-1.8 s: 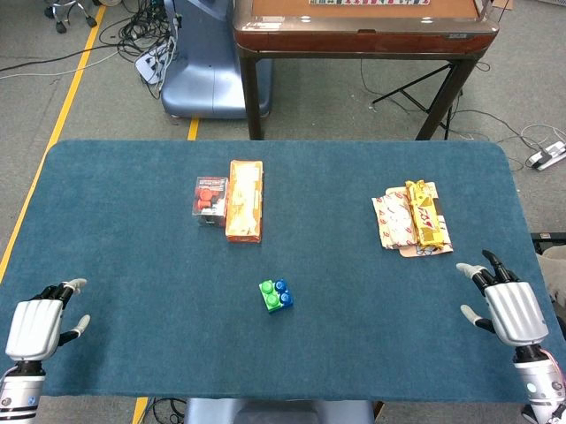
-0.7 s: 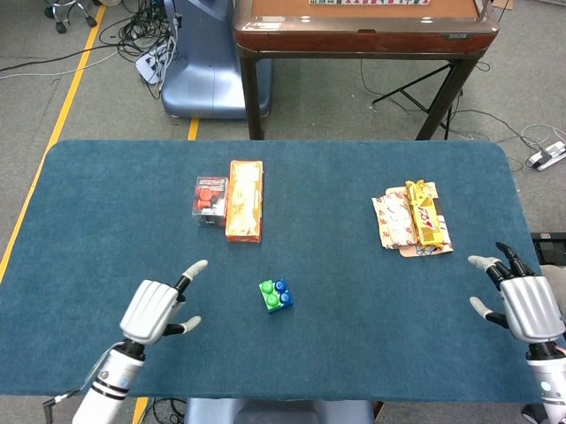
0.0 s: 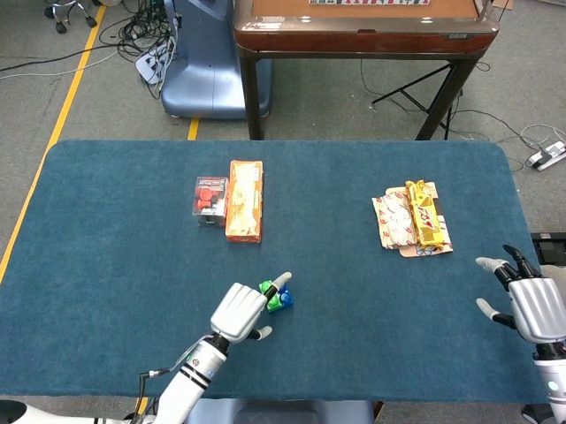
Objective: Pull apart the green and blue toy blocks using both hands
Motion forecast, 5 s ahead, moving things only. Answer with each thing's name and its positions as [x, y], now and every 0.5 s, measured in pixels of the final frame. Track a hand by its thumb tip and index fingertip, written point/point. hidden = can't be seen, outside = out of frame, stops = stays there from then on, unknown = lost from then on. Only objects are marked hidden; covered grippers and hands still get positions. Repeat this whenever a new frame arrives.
green toy block: [270, 295] [270, 295] [264, 290] [259, 285] [261, 287] [260, 288] [259, 287] [260, 289] [256, 289] [241, 277] [235, 266]
blue toy block: [279, 295] [279, 295] [274, 294] [269, 293] [270, 294] [269, 294] [269, 294] [270, 297] [268, 296] [258, 280] [255, 267]
left robot hand: [271, 329]/[290, 274] [278, 321]/[296, 267] [265, 309]/[281, 256] [252, 299]/[266, 247] [261, 305]/[279, 264] [258, 304]/[275, 266] [255, 303]/[271, 266] [255, 306]/[270, 268] [254, 306]/[263, 269] [244, 294]/[243, 259] [242, 283]/[234, 249]
right robot hand: [478, 299]/[477, 260] [474, 300]/[472, 261] [474, 301]/[472, 262] [472, 301]/[471, 262] [471, 301]/[470, 264] [471, 303]/[469, 266] [468, 302]/[467, 266] [467, 302]/[466, 265] [460, 298]/[457, 262] [428, 289]/[424, 250] [375, 278]/[364, 230]

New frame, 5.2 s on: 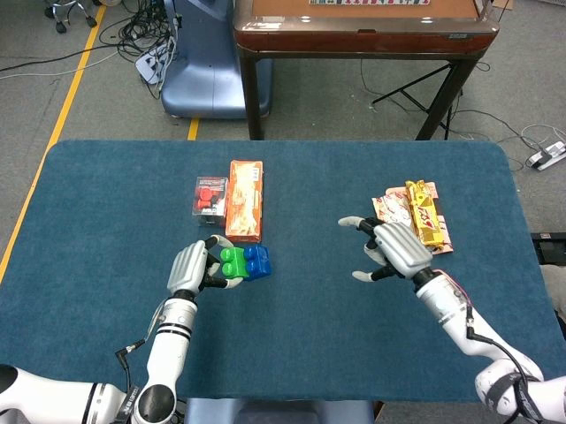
green toy block: [233, 262] [237, 253] [237, 252] [237, 252] [236, 252] [237, 253] [237, 254] [236, 254] [226, 262] [227, 281] [236, 286]
blue toy block: [255, 262] [258, 252] [259, 251] [258, 251] [258, 252] [258, 252] [259, 252] [263, 253] [280, 257] [302, 260] [302, 262]
left robot hand: [241, 279]/[232, 246] [246, 270]/[233, 237] [246, 269]/[233, 236] [246, 269]/[233, 236] [245, 269]/[232, 237] [247, 269]/[234, 237] [247, 270]/[234, 238] [245, 270]/[233, 239] [234, 278]/[223, 248] [231, 297]/[223, 263] [226, 305]/[221, 247]
right robot hand: [353, 274]/[339, 222] [305, 268]/[287, 212] [290, 261]/[275, 202] [278, 266]/[264, 205] [270, 269]/[256, 208] [266, 267]/[260, 231] [266, 266]/[259, 231] [270, 267]/[263, 232] [290, 270]/[281, 237] [316, 272]/[304, 236] [329, 268]/[310, 212]

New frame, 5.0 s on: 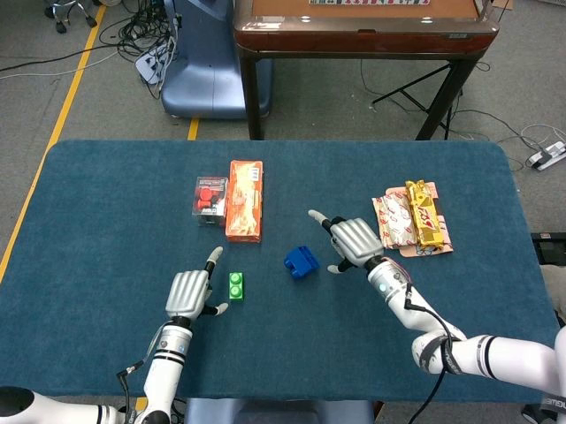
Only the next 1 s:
left robot hand: [226, 305]/[221, 247] [176, 288]/[165, 231] [81, 296]/[68, 242]
right robot hand: [329, 268]/[310, 212] [381, 261]/[364, 200] [455, 283]/[455, 217]

